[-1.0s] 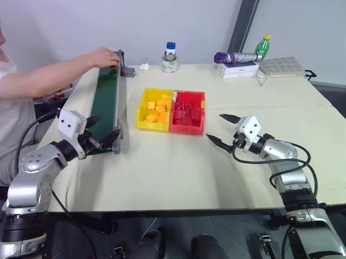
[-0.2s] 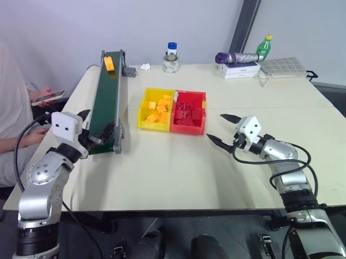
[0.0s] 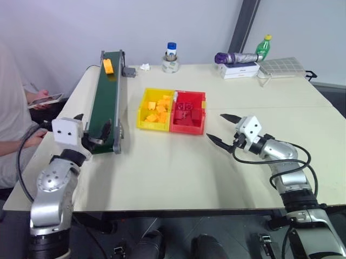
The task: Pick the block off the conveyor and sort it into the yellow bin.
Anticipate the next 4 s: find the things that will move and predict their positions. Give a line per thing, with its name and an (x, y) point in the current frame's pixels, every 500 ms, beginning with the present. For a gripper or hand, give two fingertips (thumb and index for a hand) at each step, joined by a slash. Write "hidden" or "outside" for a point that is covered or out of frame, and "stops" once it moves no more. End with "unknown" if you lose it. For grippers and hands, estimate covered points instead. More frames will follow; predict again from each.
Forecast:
yellow toy block: (108, 66) (109, 73) (108, 80) (105, 88) (106, 95) (112, 96) (130, 88) (158, 90) (145, 113)
left gripper: (83, 114)/(111, 119) (88, 124)/(116, 129) (88, 120)/(115, 122) (89, 100)/(116, 103) (94, 97)/(118, 100) (103, 95)/(120, 95) (125, 86)/(136, 84) (154, 84)/(166, 84) (142, 66)/(165, 71)
hand on the left: (48, 129)/(54, 132) (51, 127)/(55, 129) (52, 123)/(56, 127) (49, 127)/(54, 129) (51, 125)/(54, 128) (52, 124)/(55, 128) (54, 124)/(57, 127) (53, 124)/(56, 127) (48, 127)/(51, 131)
hand on the right: (48, 91)/(50, 105) (51, 90)/(54, 104) (50, 89)/(54, 103) (48, 90)/(52, 103) (52, 89)/(52, 104) (53, 89)/(53, 103) (56, 88)/(56, 101) (54, 87)/(55, 102) (48, 90)/(49, 104)

